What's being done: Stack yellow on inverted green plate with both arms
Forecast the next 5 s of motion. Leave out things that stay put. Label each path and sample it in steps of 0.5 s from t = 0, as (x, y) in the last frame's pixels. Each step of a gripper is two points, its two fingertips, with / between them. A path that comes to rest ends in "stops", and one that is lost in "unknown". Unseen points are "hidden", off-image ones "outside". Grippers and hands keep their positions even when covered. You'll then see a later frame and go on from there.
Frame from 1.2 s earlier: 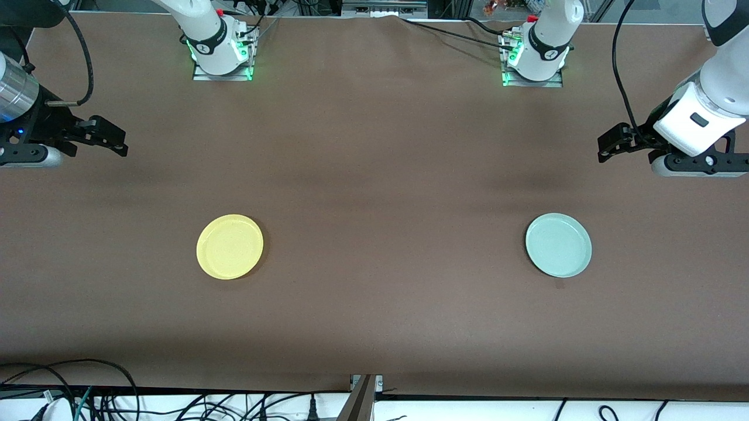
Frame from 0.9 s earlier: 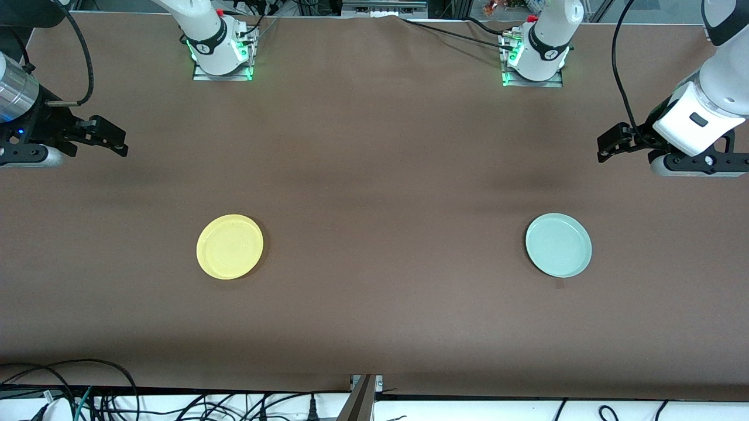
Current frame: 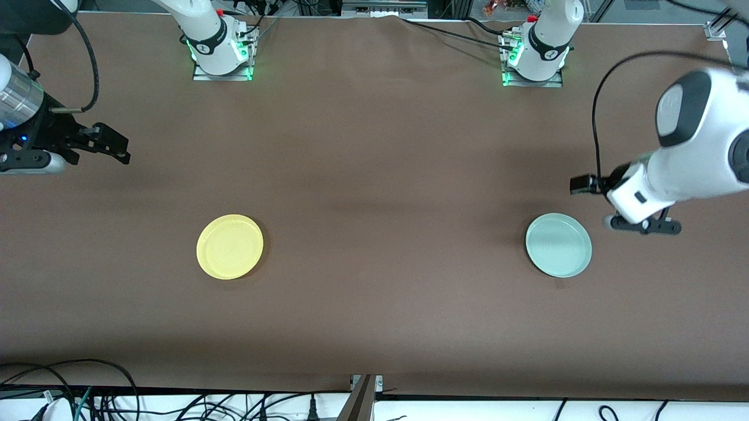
yellow plate: (229, 247) (229, 247) (229, 247) (229, 247) (229, 247) (229, 247) (229, 251) (230, 260) stops
pale green plate: (558, 244) (558, 244) (558, 244) (559, 242) (561, 240) (562, 239) (533, 228) (477, 211) (452, 201) (432, 197) (414, 195)
robot's left gripper: (573, 190)/(612, 194) (576, 232)/(606, 249) (574, 249)/(600, 270) (575, 253)/(586, 264) (585, 263)/(586, 264) (587, 268)/(587, 269) (547, 242)/(548, 243) (480, 208)/(481, 208) (452, 193)/(452, 193) (417, 190)/(424, 191) (380, 184)/(406, 188)
robot's right gripper: (79, 161)/(125, 161) (103, 177)/(146, 176) (149, 223)/(186, 222) (175, 246)/(207, 245) (185, 248)/(207, 247) (193, 248)/(204, 248) (198, 249)/(199, 249) (193, 262)/(194, 262) stops

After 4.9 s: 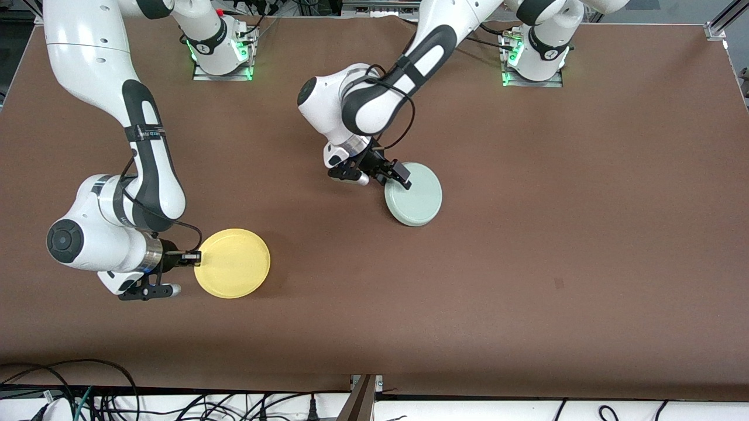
yellow plate: (232, 263) (236, 261) (289, 243) (342, 226) (389, 207) (415, 195) stops
robot's left gripper: (387, 182)/(409, 186) (383, 203)/(415, 207) (491, 238)/(532, 243) (591, 226)/(638, 232) (661, 183)/(717, 192) (651, 160)/(704, 161) (638, 150)/(687, 152) (630, 149)/(679, 151) stops
robot's right gripper: (196, 263)/(197, 263) (201, 260)/(201, 260) (232, 253)/(233, 253) (305, 217)/(306, 217) (369, 189)/(370, 189) (387, 178)/(388, 178) (390, 179)/(391, 179) (382, 181)/(393, 186) (316, 192)/(345, 207) (215, 184)/(251, 192) (140, 160)/(180, 162)

